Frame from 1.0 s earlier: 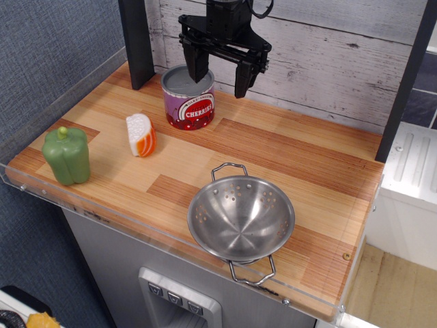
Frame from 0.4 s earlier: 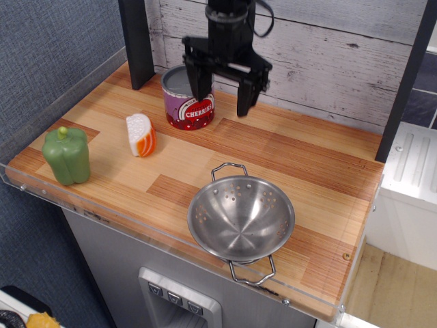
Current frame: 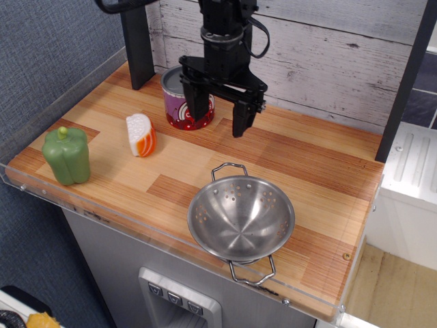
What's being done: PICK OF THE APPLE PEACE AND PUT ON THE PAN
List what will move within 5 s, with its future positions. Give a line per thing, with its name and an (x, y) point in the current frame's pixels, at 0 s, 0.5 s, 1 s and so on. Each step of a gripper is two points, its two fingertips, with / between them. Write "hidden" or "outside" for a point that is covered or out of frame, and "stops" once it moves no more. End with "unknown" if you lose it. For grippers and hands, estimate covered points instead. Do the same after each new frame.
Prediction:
white and orange toy sushi piece: (141, 135) (141, 135) (141, 135) (141, 135) (141, 135) (144, 134) (144, 133) (143, 140) (155, 137) (182, 155) (206, 186)
black robot gripper: (198, 120)/(238, 137) (163, 131)/(207, 144) (118, 143)/(168, 149) (117, 146)/(166, 149) (119, 148)/(167, 151) (126, 150)/(171, 152) (129, 151)/(163, 151) (127, 159)/(163, 157) (136, 154)/(174, 155) (161, 174)/(203, 175) (182, 207)/(229, 210)

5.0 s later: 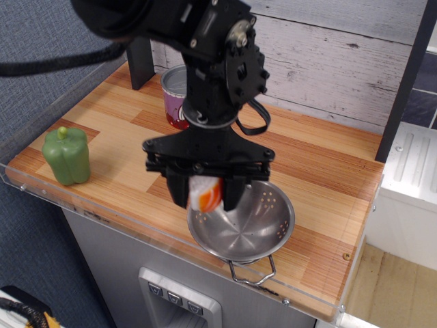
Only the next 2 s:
white and orange toy sushi piece: (206, 186) (233, 208) (236, 220) stops
black robot gripper: (182, 207)/(229, 210) (209, 227)/(256, 231) (208, 234)/(262, 240) (196, 224)/(256, 232) (199, 178)/(256, 193)

